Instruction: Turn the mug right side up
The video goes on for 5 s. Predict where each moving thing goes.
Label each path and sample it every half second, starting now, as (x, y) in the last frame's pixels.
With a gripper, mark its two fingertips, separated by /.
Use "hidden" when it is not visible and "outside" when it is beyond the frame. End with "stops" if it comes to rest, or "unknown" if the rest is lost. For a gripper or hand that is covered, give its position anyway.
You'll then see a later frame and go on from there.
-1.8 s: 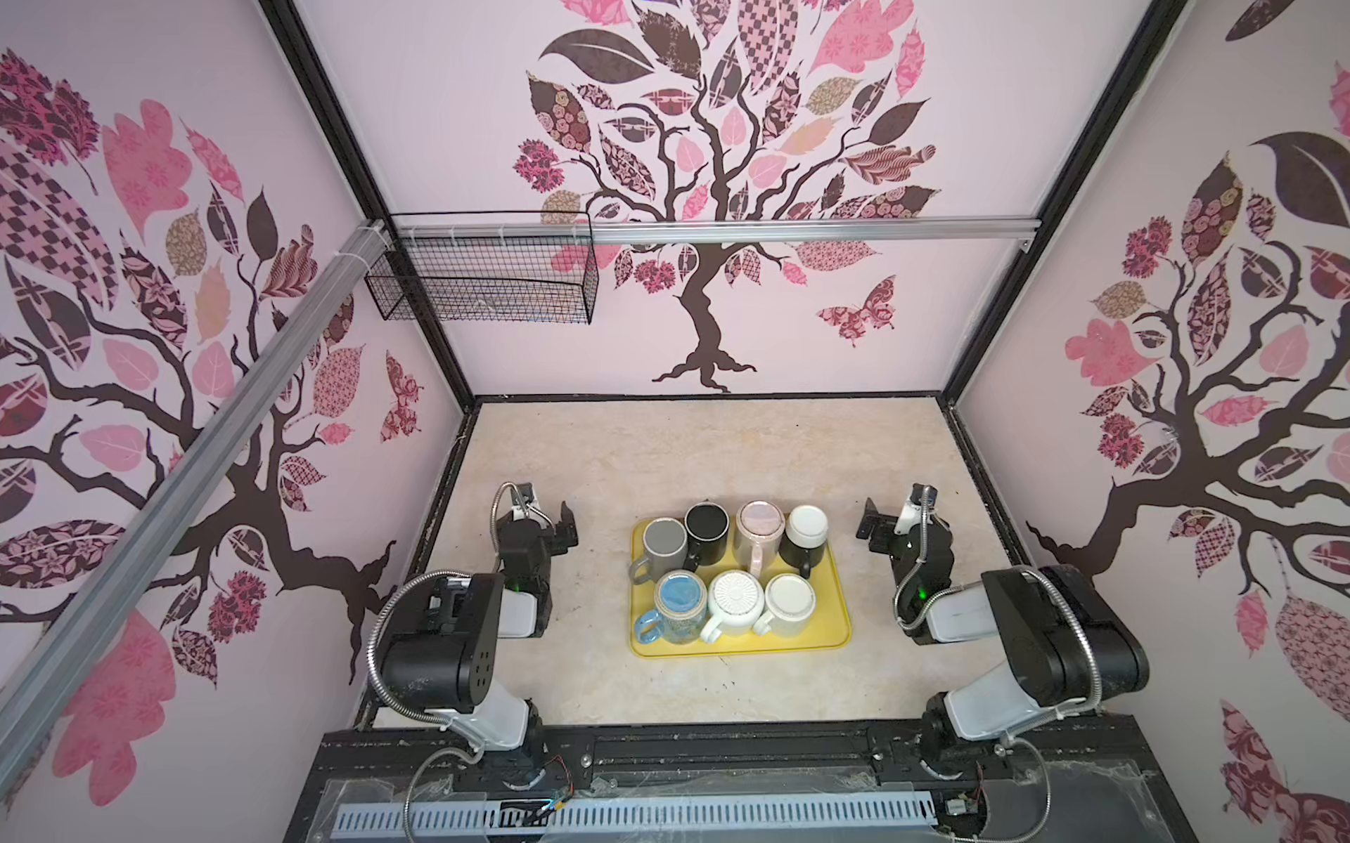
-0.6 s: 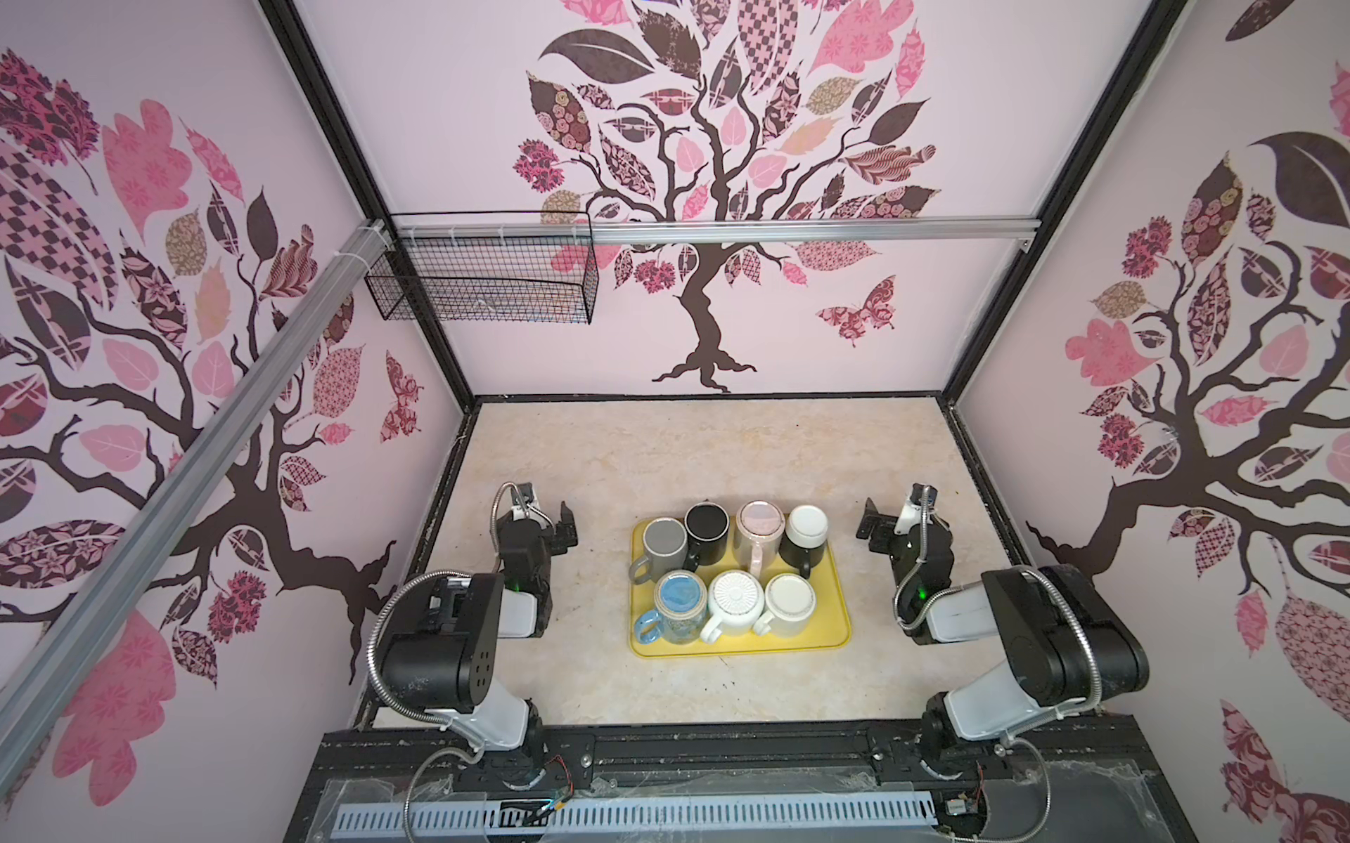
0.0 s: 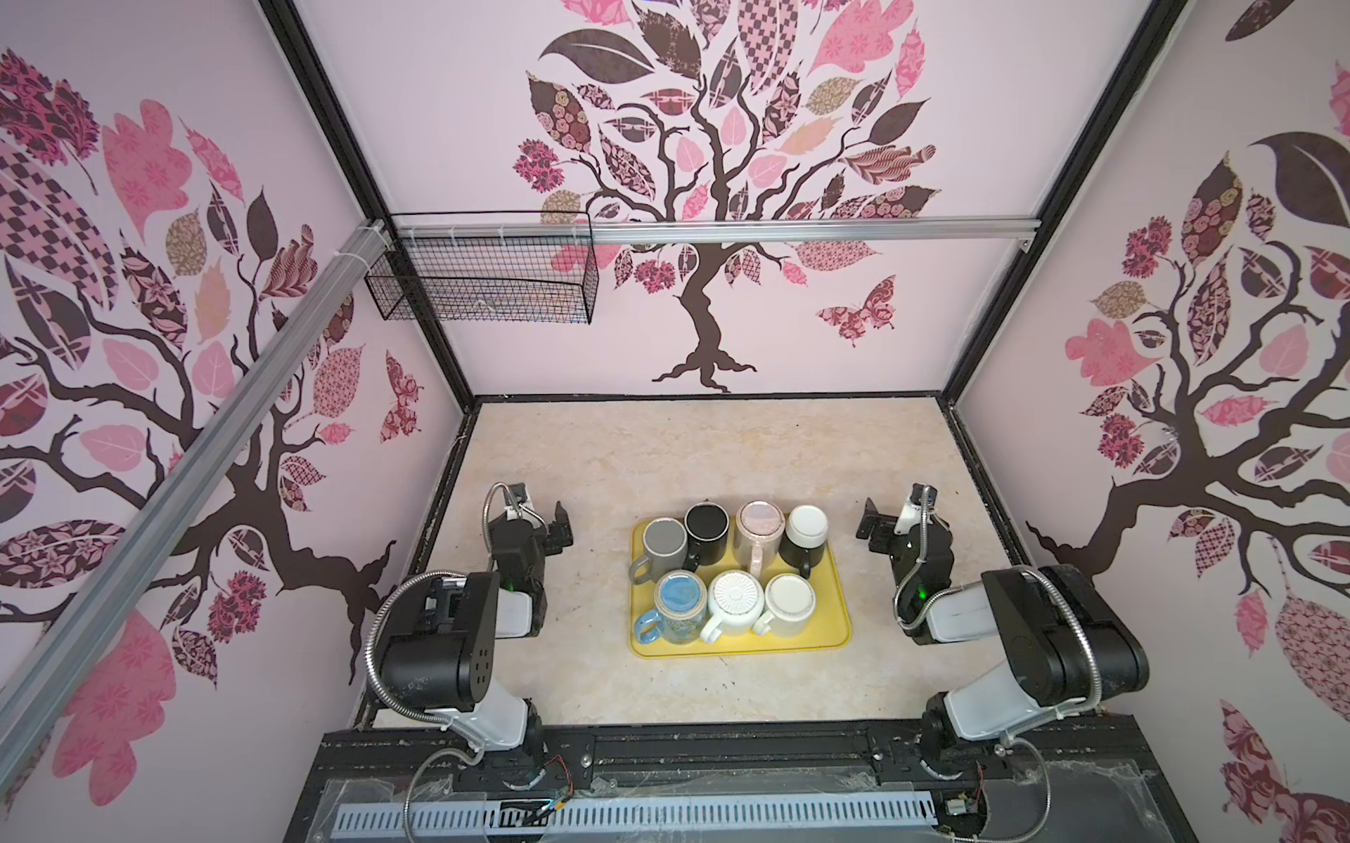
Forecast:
left gripper: (500, 502)/(559, 502) (477, 489)/(540, 485) (567, 524)/(615, 529) (637, 562)/(671, 576) (630, 605)/(654, 624) (635, 614)/(657, 634) (639, 617)/(660, 639) (642, 617)/(663, 639) (646, 618)/(665, 637) stops
right gripper: (869, 499)/(928, 502) (884, 485)/(947, 489) (842, 503)/(880, 498) (806, 526)/(824, 513) (797, 556)/(814, 541) (797, 564)/(814, 549) (797, 570)/(814, 555) (797, 573)/(814, 558) stops

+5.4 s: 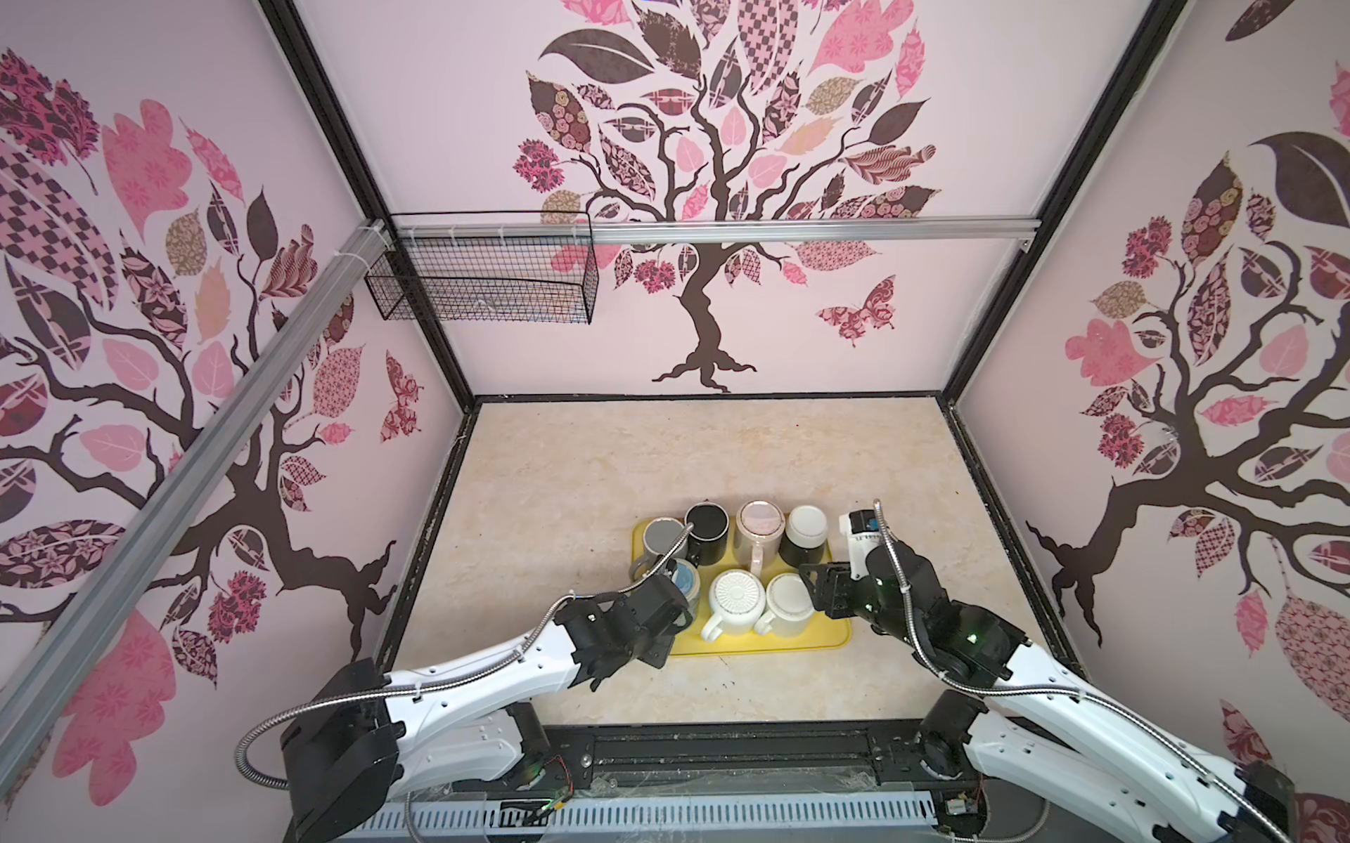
blue butterfly mug: (671, 596) (667, 596) (669, 592) (671, 590) (660, 590) (658, 553) (655, 516) (670, 491) (711, 486) (725, 487) (722, 489)
left gripper: (656, 620)/(664, 628) (656, 620)/(664, 628) (660, 615)/(669, 624) (664, 615)/(673, 624) (660, 611)/(669, 620) (654, 580)/(662, 588) (647, 550)/(656, 556) (659, 527)/(667, 534) (699, 518)/(705, 526) (713, 519)/(720, 527) (716, 523)/(724, 533)
right gripper: (806, 582)/(816, 567) (793, 584)/(808, 571) (793, 584)/(808, 571) (793, 584)/(808, 571) (780, 582)/(795, 571) (765, 576)/(778, 565) (750, 570)/(761, 560) (738, 563)/(749, 552) (733, 552)/(745, 542) (731, 535)/(742, 525) (727, 526)/(737, 518)

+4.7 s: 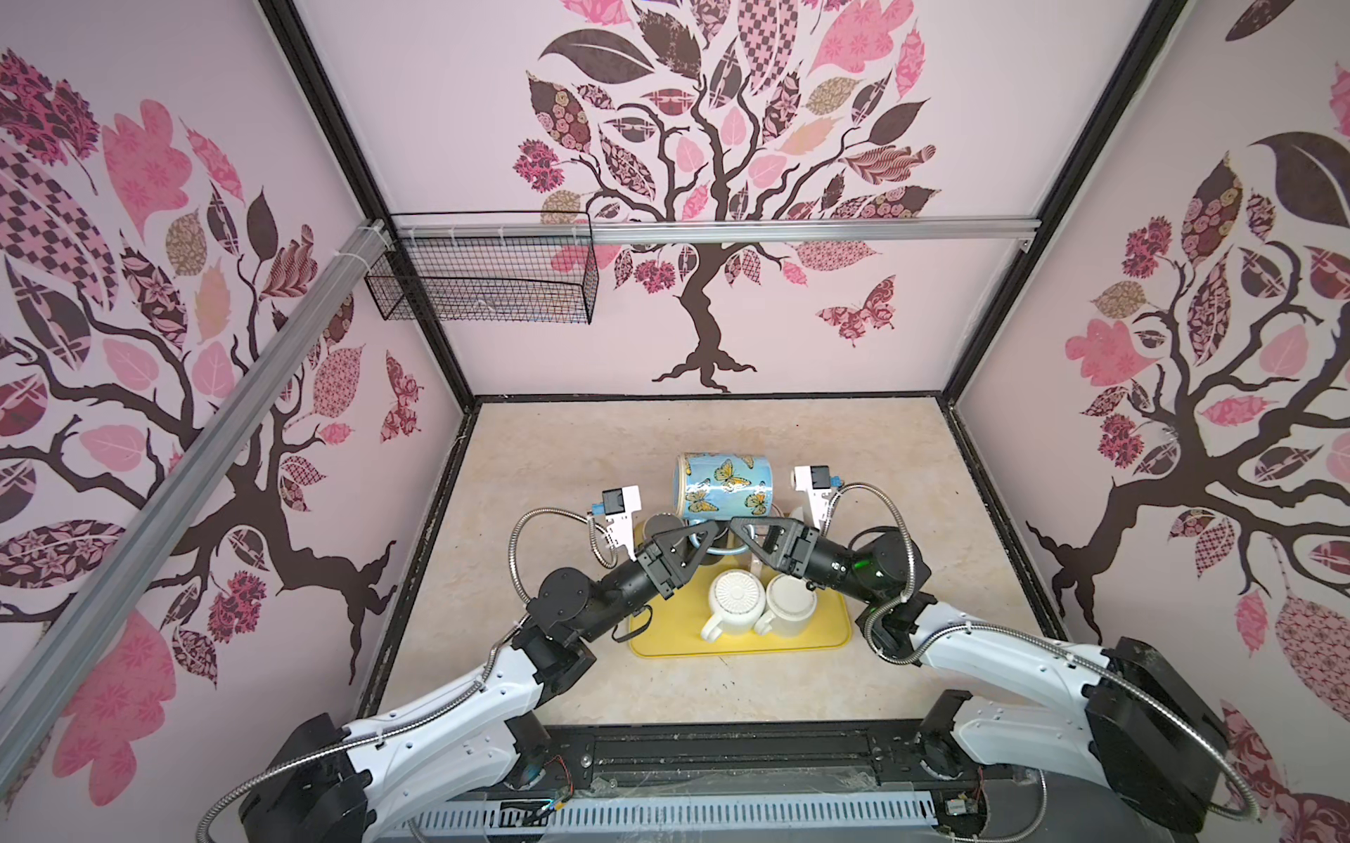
blue butterfly mug: (726, 489) (719, 489) (723, 493) (781, 485) (839, 476) (897, 468) (888, 470) stops
left gripper: (715, 521)/(721, 529) (717, 525)/(726, 535) (707, 531)/(719, 544) (693, 536)/(706, 548) (679, 541)/(693, 552) (664, 546)/(679, 556) (664, 546)/(679, 556) (664, 548)/(679, 556) (657, 549)/(672, 558) (643, 547)/(661, 556) (634, 553)/(655, 561)
right gripper: (730, 527)/(740, 516) (726, 525)/(734, 518) (730, 527)/(738, 521) (780, 516)/(790, 511) (831, 504)/(841, 502) (882, 493)/(892, 493) (877, 493)/(887, 493) (872, 493)/(884, 493) (855, 492)/(890, 494) (846, 513)/(879, 511) (840, 544)/(866, 535)

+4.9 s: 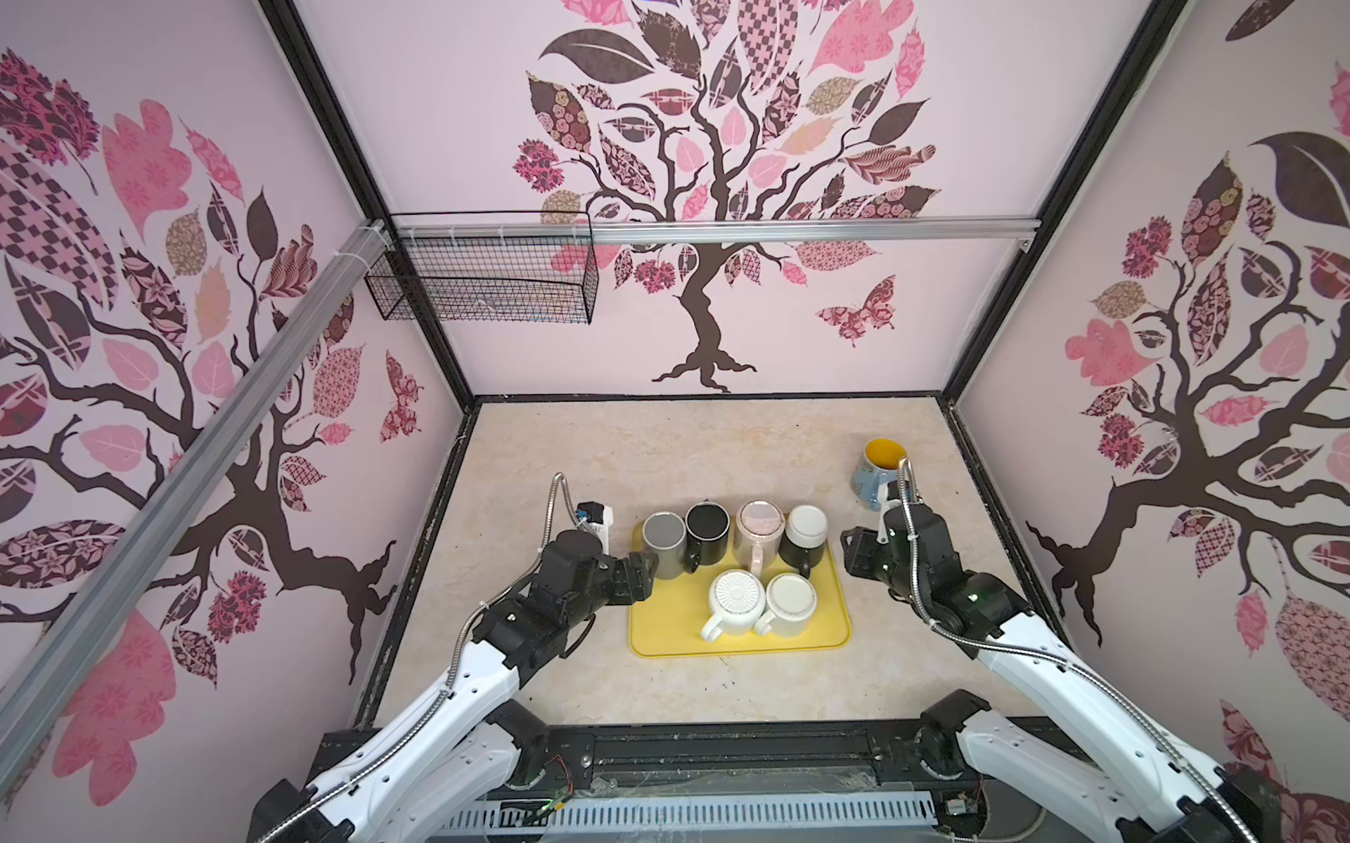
right gripper: (840, 540)/(867, 531) (840, 561)/(861, 552) (835, 567)/(858, 561) stops

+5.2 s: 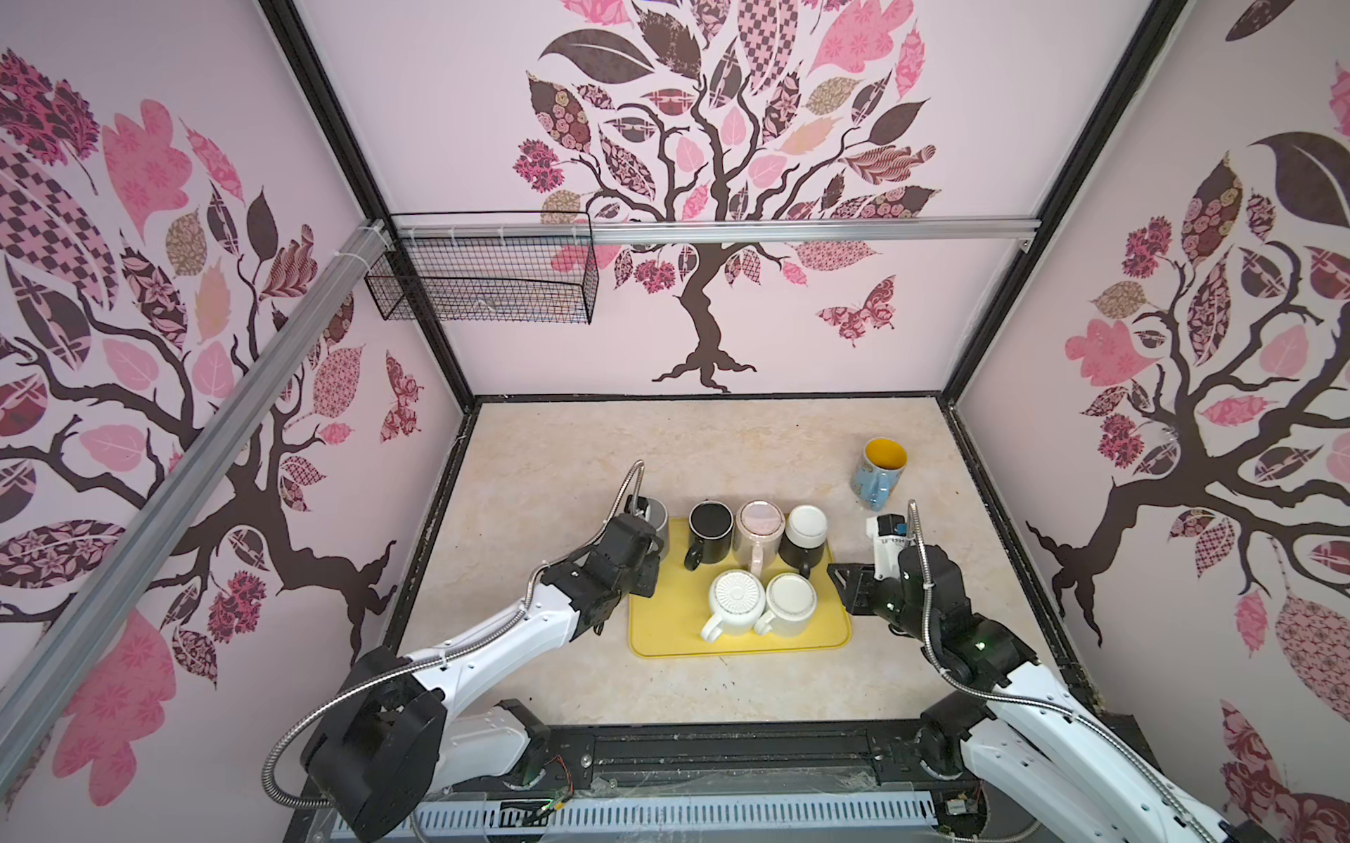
gray mug: (645, 531) (648, 531) (658, 525) (696, 493) (720, 489) (727, 489) (733, 489) (732, 482) (739, 455) (740, 421) (793, 408)
left gripper: (641, 556)/(652, 563) (642, 554)/(652, 560) (648, 548)/(659, 554) (691, 518)/(698, 527) (716, 515)/(722, 523) (721, 514)/(728, 523) (729, 518)/(735, 526) (730, 513)/(740, 525) (730, 536)/(744, 548) (692, 536)/(702, 549) (688, 552)/(698, 563)
right gripper: (827, 569)/(846, 563) (811, 566)/(828, 558) (792, 551)/(807, 543) (779, 539)/(792, 531) (760, 530)/(772, 522) (750, 525)/(763, 517) (745, 527)/(756, 516) (741, 516)/(750, 509) (746, 489)/(754, 482) (746, 452)/(754, 446) (797, 439)/(806, 433)

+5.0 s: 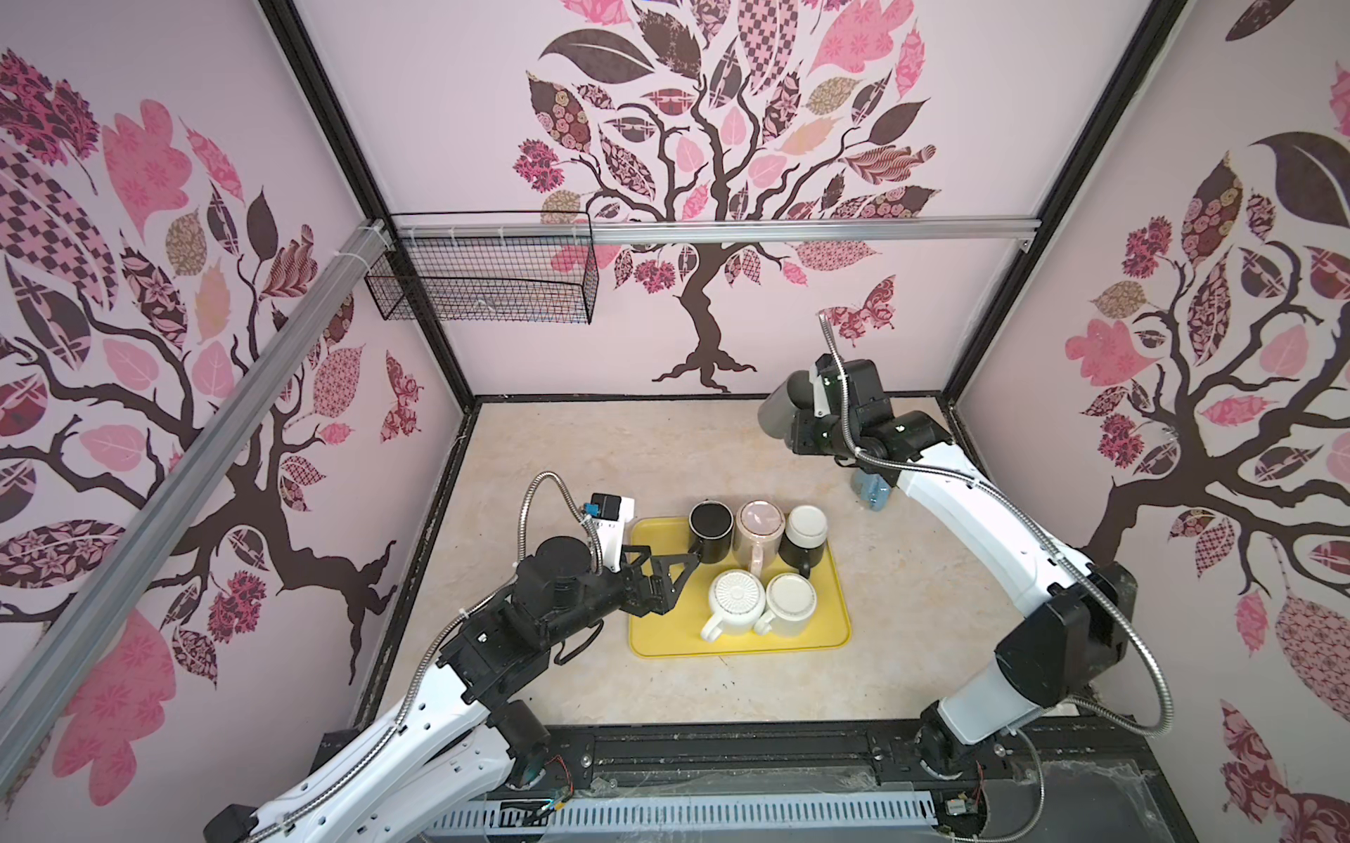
gray mug: (791, 407) (825, 426) (827, 446) (829, 466) stops
right gripper: (795, 438)/(804, 432) (825, 451)/(833, 447) (827, 469)/(835, 465) (827, 487)/(835, 483) (827, 489)/(842, 483) (825, 489)/(852, 478) (810, 498)/(837, 486) (778, 552)/(802, 540) (799, 563)/(821, 548) (831, 580)/(850, 567) (816, 575)/(835, 563)

